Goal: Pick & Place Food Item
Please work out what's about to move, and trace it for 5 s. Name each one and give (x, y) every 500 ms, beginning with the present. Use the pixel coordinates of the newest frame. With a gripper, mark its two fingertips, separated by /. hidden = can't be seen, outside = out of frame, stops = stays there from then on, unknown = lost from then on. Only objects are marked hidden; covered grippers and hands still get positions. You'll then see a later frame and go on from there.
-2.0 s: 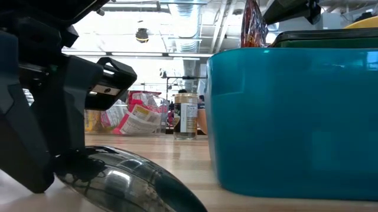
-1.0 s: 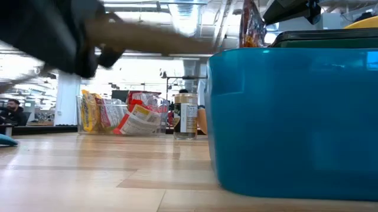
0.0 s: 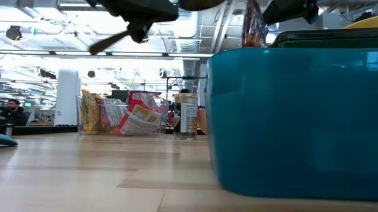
metal spoon with dark handle: (157, 20) (157, 13) (159, 6) (169, 18) (167, 22) (164, 28) (162, 30) (160, 32) (159, 34) (162, 36) (167, 41)
robot's left gripper: (175, 13)/(175, 12) outside outside (188, 4)/(187, 3) (185, 20)/(185, 18) (183, 27)/(183, 25) (182, 29)/(182, 27) (180, 34)/(180, 33) stops
robot's right gripper: (261, 21)/(263, 24) (255, 42)/(257, 43) (268, 46)/(271, 47) (262, 35)/(264, 36) (245, 8)/(246, 9) (233, 2)/(235, 4) (223, 9)/(225, 11) (201, 20)/(204, 19) (195, 32)/(197, 30) (200, 34)/(201, 33) (202, 34)/(202, 34)

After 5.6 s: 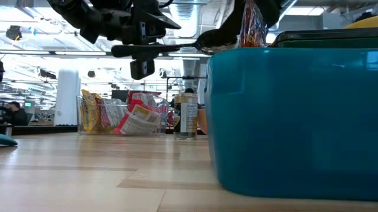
metal spoon with dark handle: (174, 47) (207, 62) (233, 64) hidden hidden hidden hidden hidden hidden hidden hidden
robot's left gripper: (178, 47)/(179, 28) (178, 53)/(179, 34) (180, 52)/(178, 37) (182, 51)/(181, 38) (184, 43)/(183, 29) (184, 39)/(182, 26) (184, 37)/(183, 23) (184, 37)/(183, 23) (184, 37)/(183, 23) (182, 31)/(179, 17) outside
robot's right gripper: (213, 42)/(213, 42) (239, 56)/(239, 56) (278, 53)/(278, 53) (309, 62)/(309, 62) (319, 73)/(319, 73) (317, 79)/(318, 79) (325, 89)/(326, 88) (315, 90)/(316, 90) (312, 90)/(317, 90) (313, 90)/(318, 90) (314, 87)/(318, 87)

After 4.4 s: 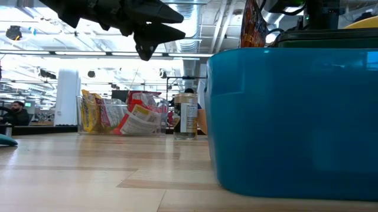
robot's left gripper: (184, 35)/(181, 21) (173, 10)/outside outside (127, 46)/(127, 26) (38, 97)/(47, 82) outside outside outside outside outside outside
robot's right gripper: (313, 90)/(318, 90) (316, 89)/(320, 89) (283, 64)/(287, 64) (264, 41)/(267, 41) (259, 32)/(263, 32) (258, 28)/(262, 28) stops

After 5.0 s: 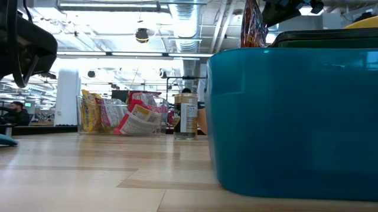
teal spoon: (1, 140) (1, 140) (1, 140) (1, 140) (2, 140) (7, 136) (31, 111) (90, 59) (125, 42) (141, 39) (139, 30)
robot's left gripper: outside outside outside outside outside outside (26, 121)/(30, 119) (110, 52)/(112, 49) (143, 34)/(144, 31) (162, 32)/(163, 28) (159, 27)/(159, 21)
robot's right gripper: (258, 27)/(261, 27) (258, 27)/(261, 27) (258, 27)/(261, 27) (258, 27)/(261, 27) (258, 27)/(261, 27) (258, 27)/(261, 27) (258, 27)/(261, 27) (259, 30)/(262, 30) (254, 33)/(257, 33) (252, 61)/(254, 60) (217, 50)/(217, 50)

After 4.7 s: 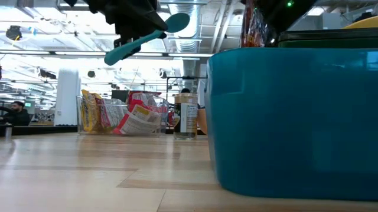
teal spoon: (147, 38) (134, 24) (124, 14) (120, 13) (119, 13) (119, 13) (120, 11) (128, 18) (154, 45) (195, 61) hidden
robot's left gripper: (165, 35)/(165, 31) (155, 21)/(155, 16) (152, 18)/(152, 13) (149, 19)/(150, 13) (149, 19)/(149, 14) (149, 19)/(149, 13) (149, 20)/(149, 12) (148, 24)/(150, 11) (139, 41)/(140, 16) (147, 48)/(149, 26) (161, 61)/(165, 50)
robot's right gripper: (239, 62)/(240, 61) (213, 37)/(213, 37) (203, 17)/(202, 18) (180, 13)/(181, 14) (174, 20)/(174, 19) (174, 21)/(175, 21) (175, 22)/(175, 22) (179, 29)/(179, 29) (197, 50)/(197, 50) (224, 56)/(224, 56) (261, 48)/(261, 48)

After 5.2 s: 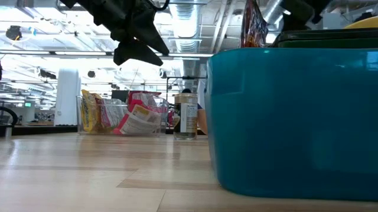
robot's left gripper: (162, 63)/(167, 53) (162, 63)/(168, 55) (167, 44)/(171, 36) (172, 33)/(176, 24) (174, 31)/(177, 21) (174, 31)/(177, 21) (173, 31)/(177, 22) (173, 31)/(177, 22) (174, 31)/(177, 22) (175, 29)/(178, 20) (178, 22)/(179, 9)
robot's right gripper: (273, 49)/(273, 49) (299, 61)/(299, 61) (323, 73)/(324, 73) (318, 76)/(319, 76) (321, 90)/(322, 90) (318, 91)/(319, 91) (315, 91)/(323, 90) (322, 88)/(329, 88) (318, 77)/(325, 77) (274, 50)/(278, 54) (257, 11)/(259, 17)

